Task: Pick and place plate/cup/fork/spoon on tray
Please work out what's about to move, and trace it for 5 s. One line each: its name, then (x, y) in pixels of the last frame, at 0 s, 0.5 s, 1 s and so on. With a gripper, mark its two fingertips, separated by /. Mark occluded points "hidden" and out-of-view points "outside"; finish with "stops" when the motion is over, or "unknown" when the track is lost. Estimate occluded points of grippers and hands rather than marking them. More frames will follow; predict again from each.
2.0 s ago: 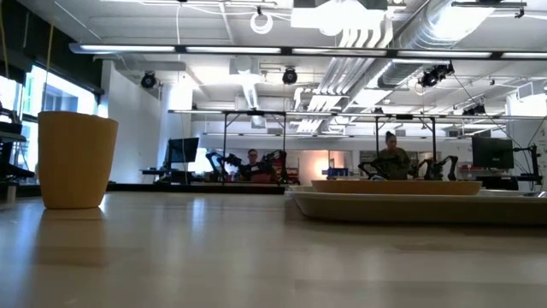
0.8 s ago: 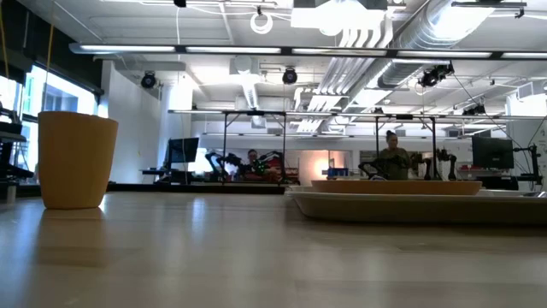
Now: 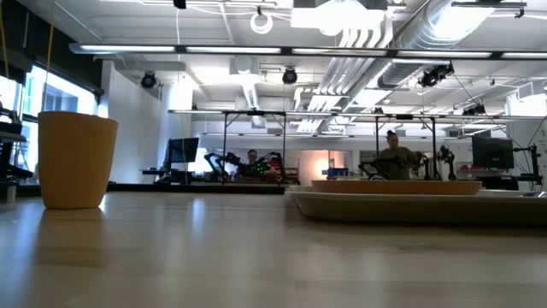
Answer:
fork with orange handle: hidden hidden hidden hidden (470, 41) (441, 115) (439, 142) (437, 169) (442, 188) (456, 194) (462, 196)
robot's right gripper: outside outside outside outside (498, 50)/(498, 51) (457, 126)/(457, 126) (469, 172)/(468, 172) (456, 192)/(456, 192) (445, 192)/(445, 192) (454, 207)/(454, 207) (454, 209)/(453, 209)

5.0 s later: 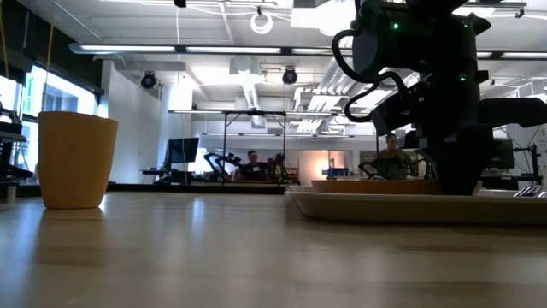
robot's left gripper: outside outside outside outside outside outside outside outside outside outside (128, 61)/(110, 50)
robot's right gripper: (454, 209)/(453, 209) (454, 210)/(451, 209) (454, 210)/(446, 209) (458, 210)/(446, 208) (452, 133)/(442, 140) (409, 5)/(412, 17) outside outside/(405, 7) outside outside outside

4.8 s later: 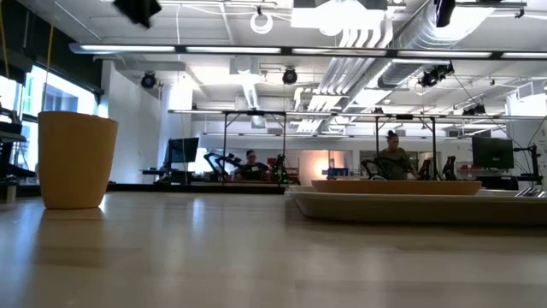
orange cup: (76, 159) (76, 159) (76, 159) (71, 159) (109, 121) hidden hidden hidden (312, 87) (308, 133) (293, 163)
robot's left gripper: (152, 27)/(139, 9) (135, 93)/(117, 86) (116, 132)/(98, 128) (99, 141)/(93, 140) (157, 86)/(157, 85) outside outside outside (278, 45)/(278, 45) (296, 128)/(296, 128) (292, 156)/(292, 156)

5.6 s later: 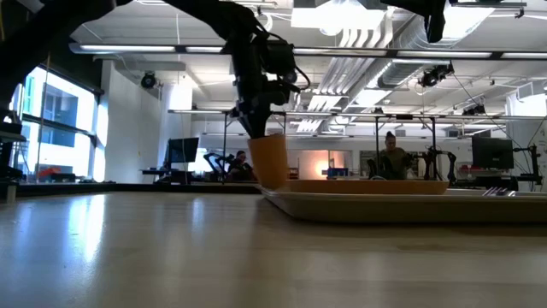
orange cup: (269, 161) (280, 151) (281, 163) (278, 164) (278, 166) (283, 167) stops
robot's left gripper: (260, 147)/(260, 147) (271, 137)/(271, 137) (270, 149)/(270, 149) (269, 151)/(269, 151) (269, 151)/(270, 150) (273, 150)/(275, 149) (275, 147)/(282, 146) (275, 118)/(283, 115) (261, 93)/(261, 92) (236, 166)/(237, 166) (248, 189)/(248, 189)

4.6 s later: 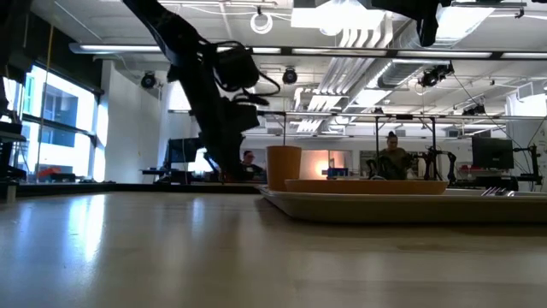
orange cup: (284, 169) (284, 169) (286, 169) (295, 170) (308, 170) stops
fork with orange handle: (429, 196) (429, 196) (430, 196) (438, 196) (450, 196) stops
beige tray: (407, 206) (407, 206) (408, 206) (415, 206) (426, 206) stops
orange plate: (367, 188) (367, 188) (368, 188) (376, 188) (387, 188) stops
robot's left gripper: (241, 177)/(241, 177) (251, 188)/(251, 188) (253, 196)/(253, 196) (271, 186)/(271, 186) (276, 196)/(276, 196) (265, 95)/(265, 95) outside outside outside outside outside
robot's right gripper: outside/(371, 2) outside/(371, 3) outside/(371, 2) outside/(371, 2) outside/(371, 2) outside/(371, 2) outside outside outside outside outside

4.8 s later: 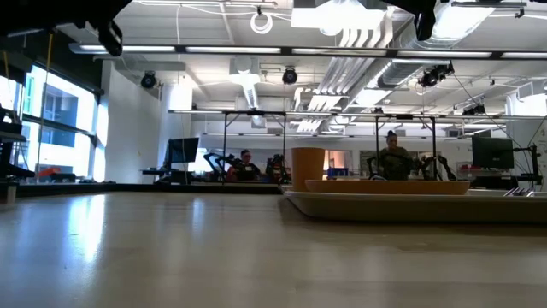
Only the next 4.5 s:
robot's left gripper: outside (134, 32)/(134, 32) (132, 63)/(132, 63) stops
robot's right gripper: outside outside outside outside outside (445, 19)/(445, 19) (446, 40)/(446, 40) (449, 66)/(449, 66) stops

